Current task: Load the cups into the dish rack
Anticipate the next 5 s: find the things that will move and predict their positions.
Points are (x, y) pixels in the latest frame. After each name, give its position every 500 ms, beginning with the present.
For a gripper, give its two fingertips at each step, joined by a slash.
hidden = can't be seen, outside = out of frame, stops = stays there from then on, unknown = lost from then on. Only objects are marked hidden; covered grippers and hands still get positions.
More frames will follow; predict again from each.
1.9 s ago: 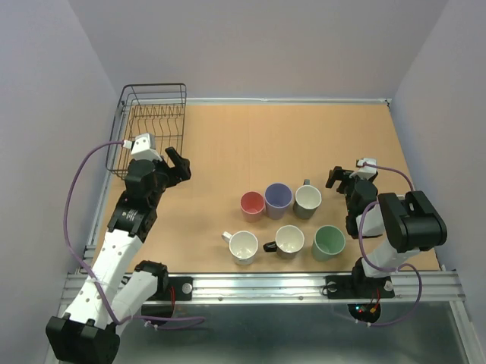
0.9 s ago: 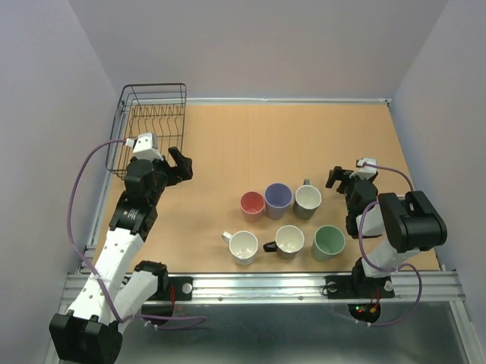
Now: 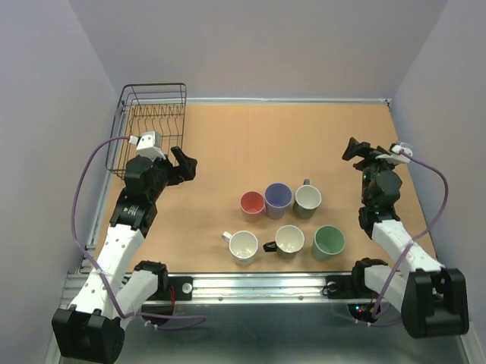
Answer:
black wire dish rack: (148, 131) (148, 131) (148, 131) (148, 131) (148, 131) (148, 132) (168, 136) (197, 145) (208, 152) stops
robot's left gripper: (172, 164)/(195, 160) (207, 173)/(229, 174) (199, 160)/(225, 161) (169, 142)/(194, 140) (168, 146)/(190, 143) (184, 150)/(184, 150) (199, 154)/(199, 154) (234, 167)/(234, 167) (239, 175)/(248, 175) (237, 170)/(250, 170) (255, 176)/(266, 179)
robot's right gripper: (354, 137)/(378, 146) (333, 146)/(351, 151) (323, 155)/(339, 159) (321, 161)/(337, 164) (320, 165)/(336, 168) (319, 167)/(336, 170) stops

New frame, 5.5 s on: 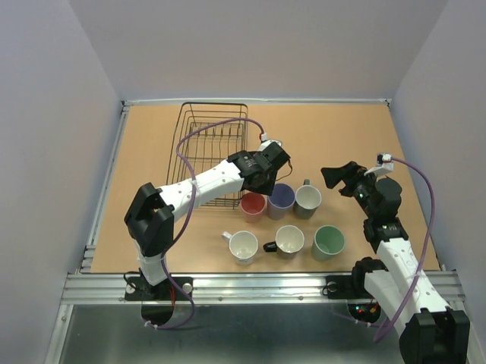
purple cup: (280, 200) (279, 200) (279, 200) (280, 199) (277, 191) (260, 156) (252, 137) (248, 137) (248, 133) (249, 130) (248, 129)
robot's left gripper: (256, 188)/(266, 191) (257, 183)/(267, 186) (263, 187)/(274, 190) (266, 194)/(270, 195) (269, 183)/(269, 184) (232, 125)/(232, 125) (235, 130)/(235, 130) (231, 132)/(231, 132) (231, 128)/(231, 128) (233, 126)/(233, 126) (233, 124)/(234, 124)
robot's right gripper: (322, 169)/(339, 173) (321, 169)/(339, 174) (321, 169)/(338, 174) (321, 169)/(338, 174) (320, 163)/(337, 168) (325, 123)/(325, 124) (291, 124)/(281, 135) (283, 120)/(272, 132) (282, 119)/(269, 129) (269, 118)/(254, 125) (259, 119)/(249, 123)

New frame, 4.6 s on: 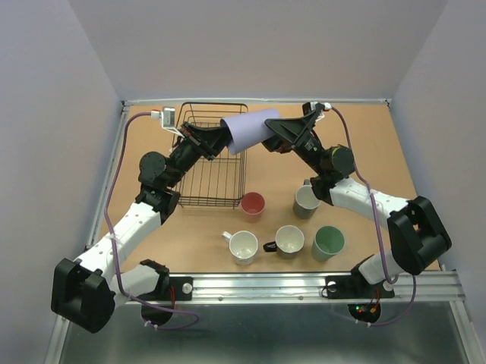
purple cup: (250, 130) (247, 128) (238, 109) (227, 84) (230, 112) (233, 116) (231, 115) stops
robot's left gripper: (234, 126)/(234, 126) (231, 123)/(237, 125) (200, 128)/(222, 125) (174, 157)/(200, 155) (173, 162)/(197, 161) (173, 162)/(197, 161) (175, 163)/(198, 162) (175, 164)/(198, 162) (175, 164)/(198, 163) (175, 164)/(198, 163) (186, 163)/(207, 164)
robot's right gripper: (266, 119)/(252, 125) (258, 119)/(248, 122) (242, 102)/(247, 101) (222, 79)/(240, 78) (225, 103)/(243, 101) (227, 104)/(245, 103) (226, 105)/(244, 104) (223, 114)/(245, 111) (226, 115)/(249, 112) (233, 111)/(257, 109) (254, 114)/(281, 113)

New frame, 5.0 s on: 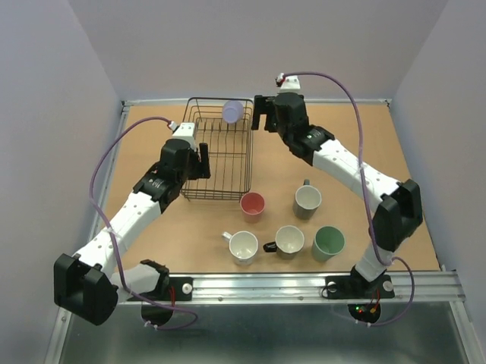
black wire dish rack: (216, 149) (216, 149) (217, 151) (219, 158) stops
pink cup: (252, 206) (252, 206) (253, 208) (258, 213) (258, 213) (259, 215) (261, 217) (261, 203) (252, 175) (242, 162) (237, 157)
robot's left gripper: (188, 163)/(209, 164) (217, 177)/(236, 182) (231, 189)/(247, 193) (233, 197)/(250, 200) (238, 205)/(255, 208) (240, 212)/(255, 214) (250, 213)/(250, 213) (259, 202)/(259, 202) (221, 158)/(221, 158) (227, 150)/(227, 150) (221, 149)/(222, 149)
robot's right gripper: (256, 114)/(283, 114) (279, 134)/(306, 135) (287, 143)/(314, 144) (289, 144)/(315, 144) (289, 149)/(316, 150) (291, 152)/(318, 153) (292, 155)/(318, 156) (295, 149)/(322, 151) (276, 129)/(297, 127) (269, 126)/(272, 123) (262, 129)/(261, 126)

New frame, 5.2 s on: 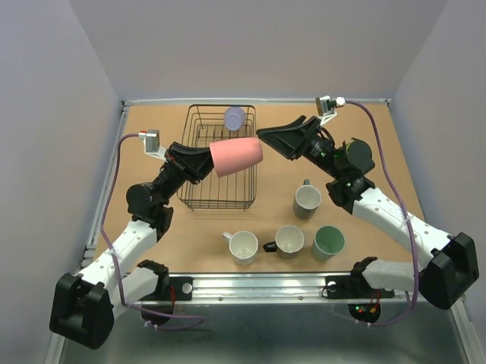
pink cup: (236, 155) (238, 153) (238, 150) (235, 150) (236, 146) (233, 137) (215, 114) (205, 112) hidden hidden (210, 123)
robot's left gripper: (224, 147)/(224, 148) (228, 144)/(228, 145) (227, 145)/(227, 145) (224, 143)/(224, 143) (227, 141)/(227, 141) (215, 130)/(229, 132) (157, 159)/(183, 154) (148, 169)/(175, 162) (151, 169)/(178, 163) stops
robot's right gripper: (260, 131)/(258, 129) (260, 134)/(254, 129) (252, 134)/(252, 131) (243, 139)/(244, 139) (239, 142)/(239, 142) (241, 139)/(244, 138) (211, 101)/(225, 98) (193, 112)/(212, 106) (205, 108)/(224, 104) stops

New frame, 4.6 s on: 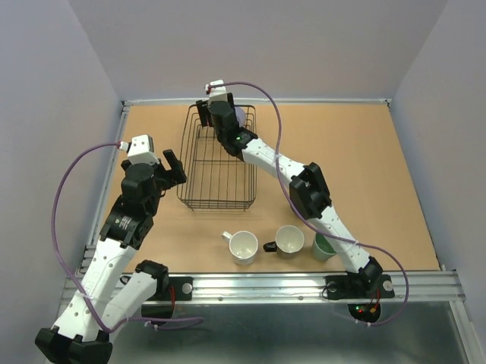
robot's right gripper: (206, 109)/(224, 104) (203, 112)/(225, 103) (200, 117)/(222, 107) (203, 105)/(228, 95) (280, 130)/(310, 130) (305, 189)/(329, 193) (313, 202)/(334, 210) (314, 204)/(334, 214) (309, 196)/(327, 203) (312, 192)/(322, 196) (313, 198)/(316, 199)

